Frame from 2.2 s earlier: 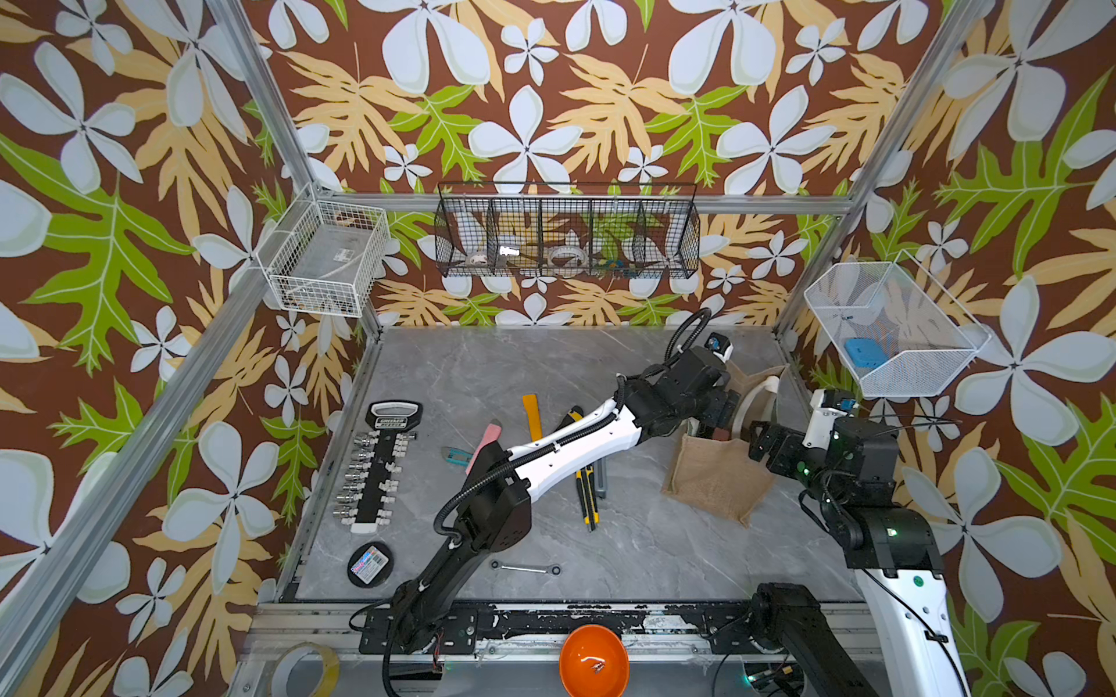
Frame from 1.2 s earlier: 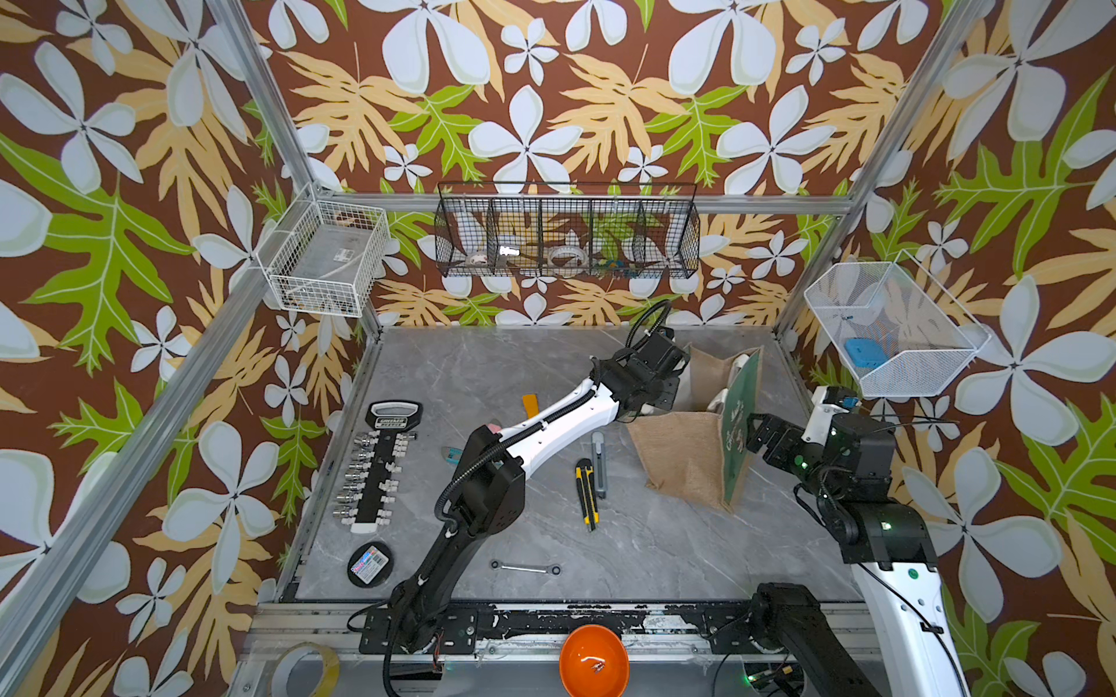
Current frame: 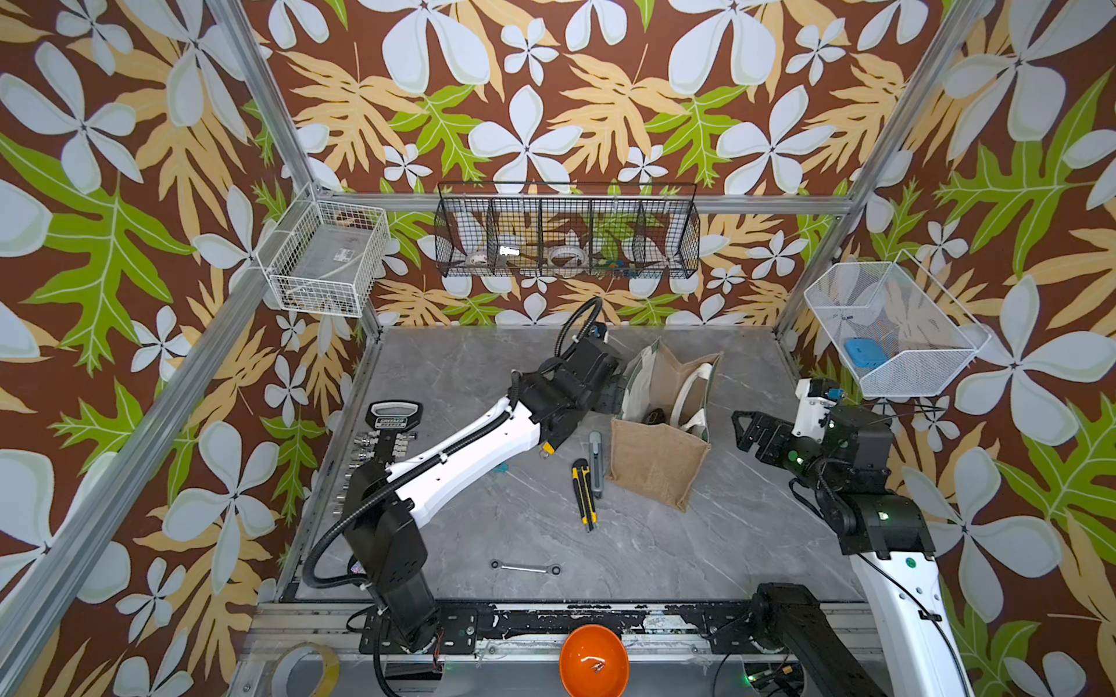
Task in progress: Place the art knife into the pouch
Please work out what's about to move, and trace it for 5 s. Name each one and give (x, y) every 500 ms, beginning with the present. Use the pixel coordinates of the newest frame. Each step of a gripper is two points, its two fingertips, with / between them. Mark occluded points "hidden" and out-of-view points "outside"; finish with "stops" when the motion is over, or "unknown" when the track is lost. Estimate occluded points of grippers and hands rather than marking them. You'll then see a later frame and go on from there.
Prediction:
pink art knife: hidden hidden hidden (482, 453) (487, 452) (492, 452) (498, 451) (506, 450) (530, 430) (587, 402) (627, 389)
robot's left gripper: (576, 375)/(617, 384) (492, 420)/(530, 420) (481, 423)/(511, 422) (480, 429)/(507, 429) (484, 432)/(504, 432) (489, 429)/(504, 428) (493, 431)/(508, 430) (501, 425)/(516, 423) (530, 400)/(545, 400) (597, 358)/(614, 361) (644, 343)/(662, 348)
robot's right gripper: (734, 415)/(776, 429) (721, 429)/(758, 437) (708, 459)/(740, 459) (704, 468)/(735, 465) stops

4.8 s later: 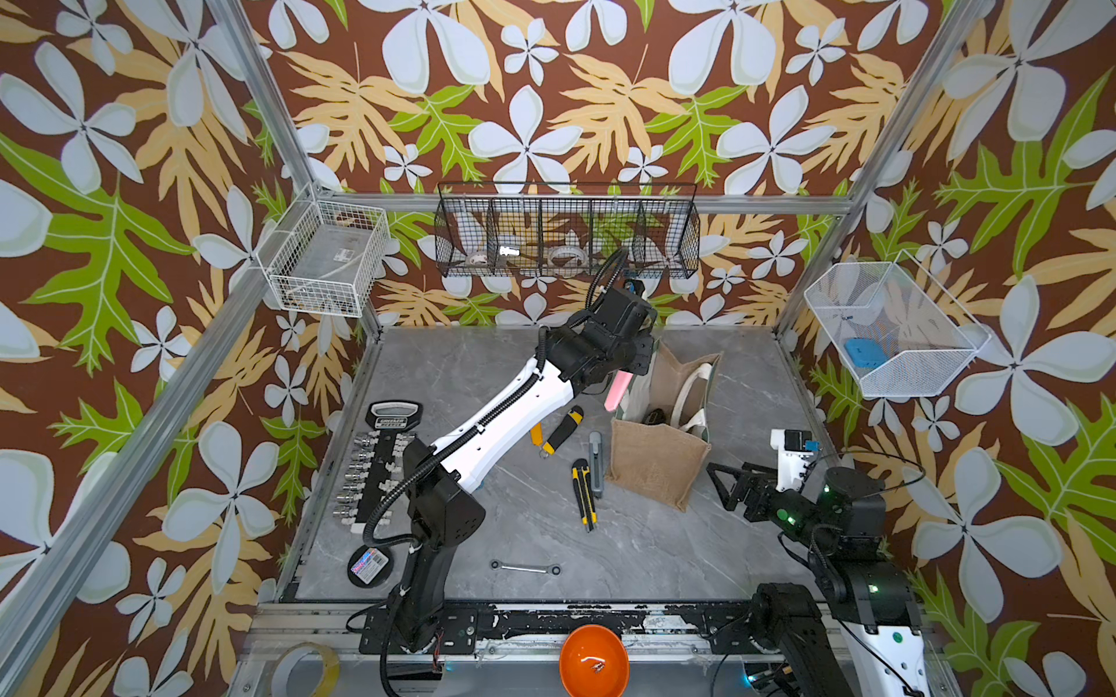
pink art knife: (621, 385) (637, 394) (650, 409) hidden hidden hidden hidden hidden hidden hidden hidden
robot's left gripper: (629, 343)/(647, 347) (659, 348)/(677, 353) (647, 355)/(692, 367) (590, 363)/(640, 374) (516, 421)/(561, 421) (510, 462)/(549, 461) (509, 472)/(547, 469) (493, 459)/(535, 455) stops
robot's right gripper: (708, 466)/(741, 467) (708, 470)/(739, 472) (715, 471)/(749, 475) (725, 446)/(760, 451) (706, 408)/(737, 411) (587, 401)/(620, 394) (532, 386)/(560, 380) (546, 402)/(570, 400) (555, 417)/(577, 417) stops

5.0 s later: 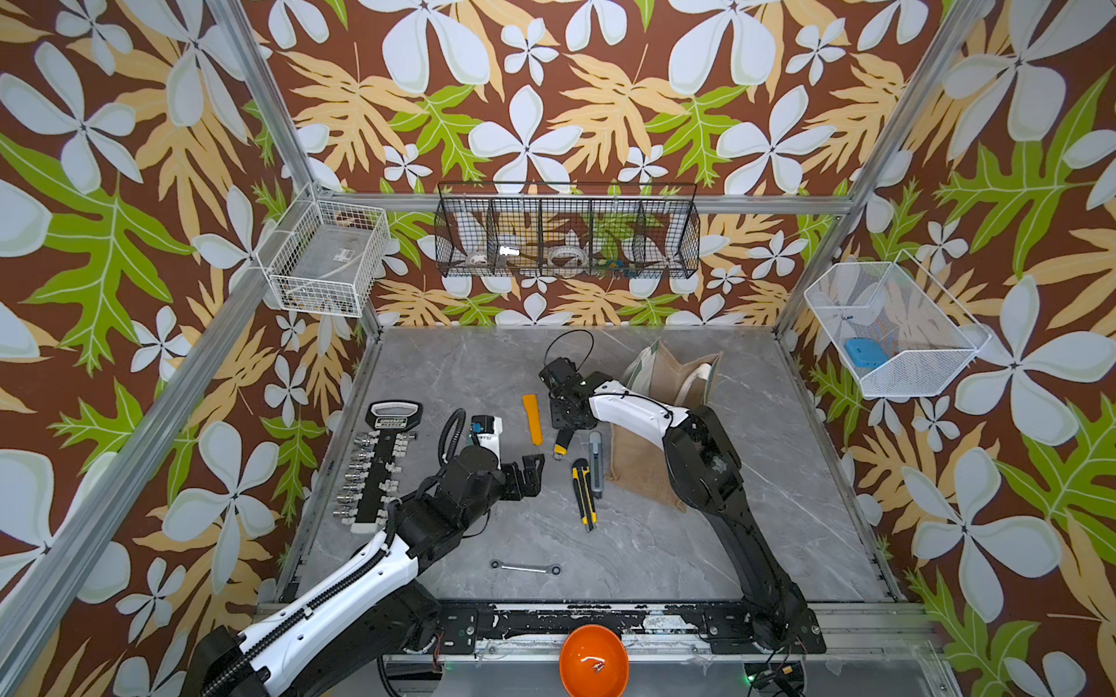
black art knife with yellow ends: (567, 432) (568, 432) (570, 430) (569, 432) (565, 423) (560, 408) (603, 374) (635, 392) hidden hidden hidden
robot's left gripper: (500, 459)/(542, 458) (494, 465)/(536, 462) (493, 468)/(536, 465) (484, 458)/(528, 454) (477, 458)/(521, 453) (475, 459)/(519, 454) (484, 453)/(527, 448) (510, 426)/(551, 427) (524, 430)/(563, 431) (529, 430)/(567, 431) (527, 451)/(564, 452)
robot's right gripper: (561, 418)/(579, 416) (563, 419)/(579, 416) (562, 417)/(574, 415) (560, 419)/(571, 418) (556, 412)/(567, 411) (550, 387)/(561, 386) (579, 317)/(593, 316) (637, 362)/(651, 362) (632, 381)/(646, 381) (621, 377)/(668, 378) (582, 373)/(628, 365)

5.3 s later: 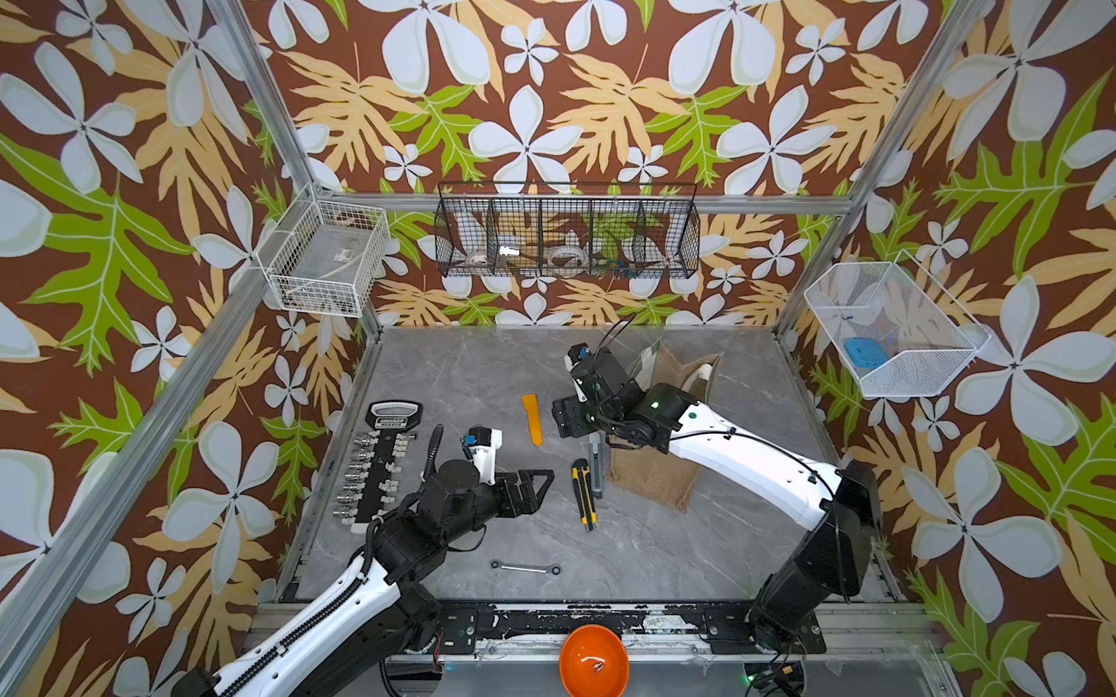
yellow and black striped art knife: (584, 493) (584, 493) (584, 493) (584, 493) (584, 493) (584, 493) (583, 493) (572, 480) (557, 439) (568, 384) (641, 378)
robot's left gripper: (517, 476)/(552, 474) (513, 493)/(547, 487) (515, 492)/(547, 489) (510, 496)/(541, 494) (509, 498)/(541, 496) (509, 499)/(541, 498) (509, 500)/(541, 497) (508, 498)/(540, 494) (505, 492)/(539, 487) (506, 480)/(542, 474) (510, 469)/(549, 463)
robot's right gripper: (554, 412)/(590, 401) (560, 450)/(590, 441) (551, 461)/(582, 451) (550, 471)/(574, 463) (562, 477)/(586, 469) (564, 481)/(589, 474) (564, 479)/(580, 474) (558, 465)/(570, 462) (533, 417)/(545, 414) (543, 352)/(555, 348) (645, 329)/(659, 328)

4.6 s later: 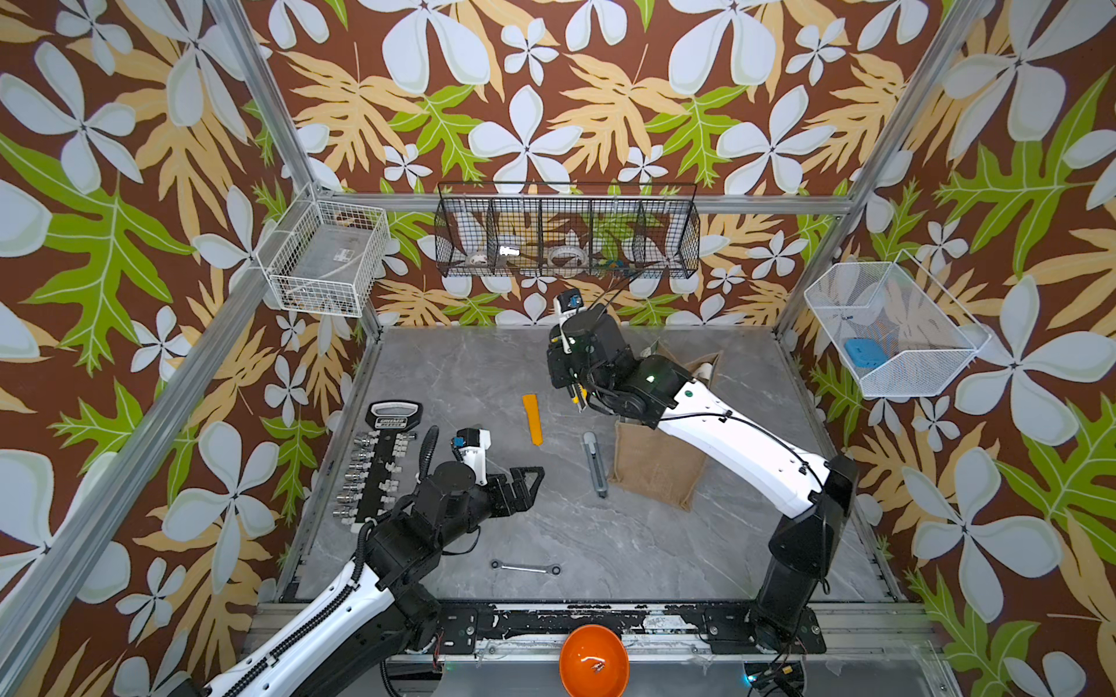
yellow and black striped art knife: (574, 378) (651, 378) (666, 397) hidden hidden hidden hidden hidden hidden hidden hidden
robot's left gripper: (506, 477)/(542, 471) (511, 467)/(550, 462) (511, 455)/(553, 451) (493, 453)/(534, 443) (489, 444)/(530, 434) (462, 446)/(502, 430) (455, 454)/(495, 438) (457, 460)/(494, 445) (463, 460)/(492, 448) (467, 450)/(490, 442) (472, 443)/(484, 439)
robot's right gripper: (552, 346)/(565, 342) (655, 330)/(670, 331) (661, 358)/(673, 360) (647, 386)/(664, 389) (630, 376)/(673, 380) (652, 377)/(695, 378) (665, 428)/(702, 424) (664, 456)/(696, 449) (677, 452)/(710, 442) stops

